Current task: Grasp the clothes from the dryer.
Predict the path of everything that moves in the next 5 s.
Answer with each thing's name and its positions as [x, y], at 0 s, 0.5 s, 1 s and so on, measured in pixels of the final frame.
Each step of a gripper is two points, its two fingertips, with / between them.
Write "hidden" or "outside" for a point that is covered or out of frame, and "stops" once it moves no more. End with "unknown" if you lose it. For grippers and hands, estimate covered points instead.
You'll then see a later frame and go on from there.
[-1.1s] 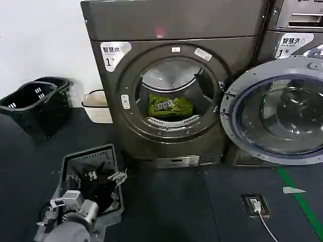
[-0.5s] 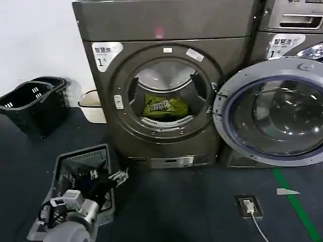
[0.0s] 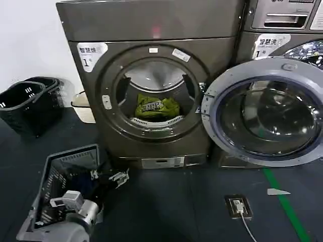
yellow-green garment: [157, 107] [147, 108] [142, 108] [139, 111] [137, 116] [135, 121] [132, 128] [131, 132] stops
black robot gripper: [107, 160]/[130, 163] [108, 159]/[131, 162] [109, 158]/[132, 161] [110, 158]/[132, 161] [110, 157]/[133, 160] [110, 156]/[133, 159] [110, 155]/[133, 157] [109, 145]/[133, 148] [116, 126]/[137, 132] [127, 114]/[142, 124] [133, 120]/[140, 137]

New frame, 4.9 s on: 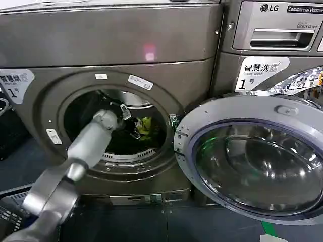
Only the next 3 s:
yellow-green garment: [131, 132] [131, 132] [132, 132] [132, 132] [136, 130] [141, 121] [135, 122]
black robot gripper: [133, 118]/[142, 135] [134, 125]/[135, 144] [135, 126]/[136, 138] [136, 127]/[138, 132] [139, 118]/[141, 120] [133, 100]/[135, 101] [123, 100]/[126, 100]

